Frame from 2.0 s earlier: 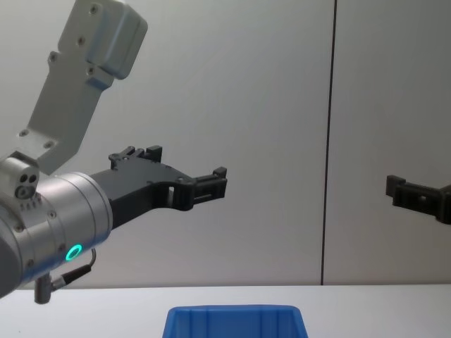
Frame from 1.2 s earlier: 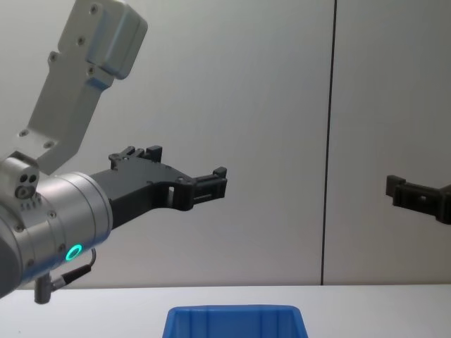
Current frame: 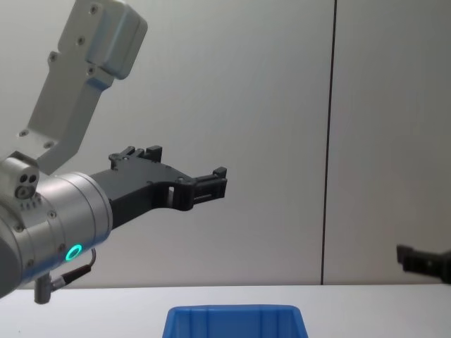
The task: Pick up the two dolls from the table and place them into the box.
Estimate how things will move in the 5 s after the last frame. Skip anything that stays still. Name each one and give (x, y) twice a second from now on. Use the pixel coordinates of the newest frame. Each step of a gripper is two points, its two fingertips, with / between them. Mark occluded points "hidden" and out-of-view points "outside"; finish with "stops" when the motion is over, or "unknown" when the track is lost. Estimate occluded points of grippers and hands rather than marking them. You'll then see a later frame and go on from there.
blue toy figure: hidden hidden hidden hidden hidden hidden hidden (369, 287) (295, 275) hidden hidden
right gripper: (400, 255)/(450, 242) (415, 319)/(450, 302) outside outside outside outside outside (345, 294)/(367, 285) (263, 284)/(286, 273) (203, 305)/(241, 282) (224, 312)/(274, 285)

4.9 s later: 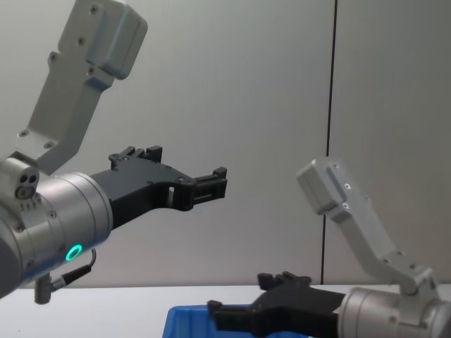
pink toy animal: hidden hidden hidden hidden hidden hidden (354, 334) (337, 308) hidden hidden hidden
right gripper: (211, 310)/(261, 282) (272, 323)/(326, 298) outside outside outside outside outside (314, 311)/(338, 301) (267, 295)/(298, 281) (233, 288)/(278, 266) (258, 291)/(311, 268)

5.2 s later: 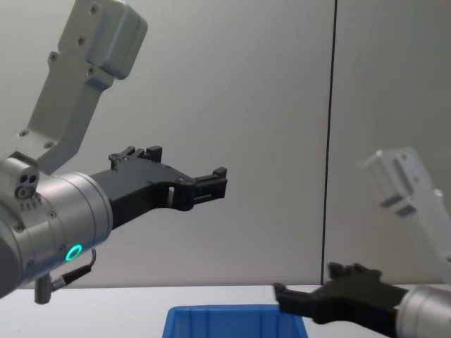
brown toy lion: hidden hidden hidden hidden hidden hidden hidden hidden hidden (109, 337) (124, 305)
left gripper: (156, 155)/(222, 177) (156, 156)/(222, 178) (139, 195)/(202, 211) (121, 235)/(182, 243) (105, 284)/(163, 289) (99, 322)/(153, 328) outside outside outside outside outside
right gripper: (278, 292)/(332, 271) (344, 301)/(405, 284) (367, 306)/(423, 290) (391, 310)/(440, 296) (406, 313)/(450, 299) stops

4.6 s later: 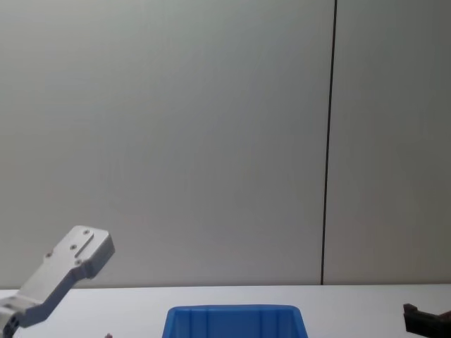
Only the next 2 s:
brown toy lion: (109, 337) (127, 297) (142, 266) hidden hidden
left gripper: outside outside (139, 269)/(164, 279) (178, 235)/(216, 250) (210, 208)/(259, 227)

